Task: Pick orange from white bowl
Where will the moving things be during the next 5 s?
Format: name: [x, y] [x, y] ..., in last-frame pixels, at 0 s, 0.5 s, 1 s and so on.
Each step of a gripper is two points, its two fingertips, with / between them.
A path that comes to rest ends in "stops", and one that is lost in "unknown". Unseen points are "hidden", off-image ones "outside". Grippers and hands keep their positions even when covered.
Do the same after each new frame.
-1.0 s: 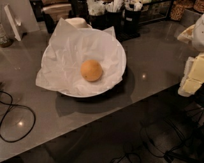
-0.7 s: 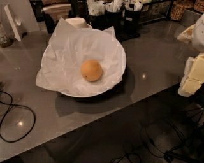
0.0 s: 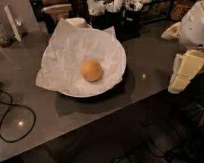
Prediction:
orange: [91, 70] [91, 70] [91, 70] [91, 70] [91, 70] [91, 70] [91, 70] [91, 71] [93, 74] [95, 77] [96, 76]
white paper liner: [80, 60] [80, 60] [80, 60] [80, 60] [80, 60] [80, 60] [80, 60] [80, 60] [81, 62] [83, 64] [84, 64]
robot gripper: [162, 37]/[173, 91] [132, 33]/[152, 85] [106, 29]/[131, 78] [92, 29]/[114, 72] [86, 35]/[106, 74] [85, 44]/[103, 79] [83, 53]/[99, 85] [83, 59]/[94, 82] [83, 64]/[90, 78] [84, 67]/[92, 80] [84, 62]/[94, 80]

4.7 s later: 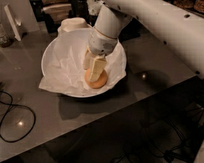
orange: [96, 77] [96, 75] [96, 74] [96, 74] [96, 74] [96, 74] [96, 75] [96, 75] [97, 75] [97, 73] [97, 70]
robot gripper: [85, 68]/[93, 81] [84, 59]/[94, 80] [85, 53]/[97, 80] [88, 54]/[98, 80] [90, 62]/[96, 80] [90, 64]/[96, 85] [92, 65]/[98, 87] [94, 66]/[99, 88] [95, 66]/[99, 87] [95, 63]/[99, 86] [94, 57]/[101, 86]

